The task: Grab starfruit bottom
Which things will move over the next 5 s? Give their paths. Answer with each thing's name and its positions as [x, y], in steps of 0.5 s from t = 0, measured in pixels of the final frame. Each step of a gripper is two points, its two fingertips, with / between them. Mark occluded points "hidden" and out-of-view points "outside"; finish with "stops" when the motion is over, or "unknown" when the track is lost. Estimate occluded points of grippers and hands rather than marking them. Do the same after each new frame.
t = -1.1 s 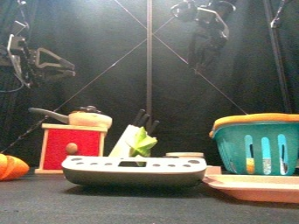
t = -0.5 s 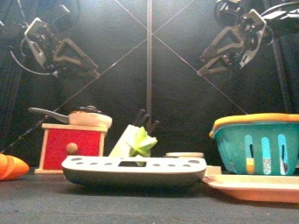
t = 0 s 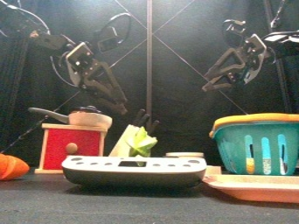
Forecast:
left gripper: [125, 113]/[126, 101] [121, 136]/[124, 130] [117, 160]/[121, 158] [117, 163]/[129, 159] [120, 165]/[140, 159] [123, 160]/[146, 152] [131, 145]/[150, 134] [132, 137]/[141, 132] [132, 147]/[140, 143] [132, 154]/[139, 151] [131, 156]/[138, 154]
right gripper: [203, 89]/[205, 77] [205, 90]/[207, 78] [206, 92]/[209, 79] [206, 93]/[209, 80] [206, 96]/[208, 84] [205, 101]/[207, 89] [203, 105]/[205, 94] [201, 107]/[202, 96] [200, 109]/[201, 98] stops

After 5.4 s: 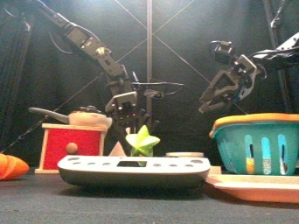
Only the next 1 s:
left gripper: [130, 159]/[136, 156] [128, 161]/[135, 159] [126, 164]/[135, 162]

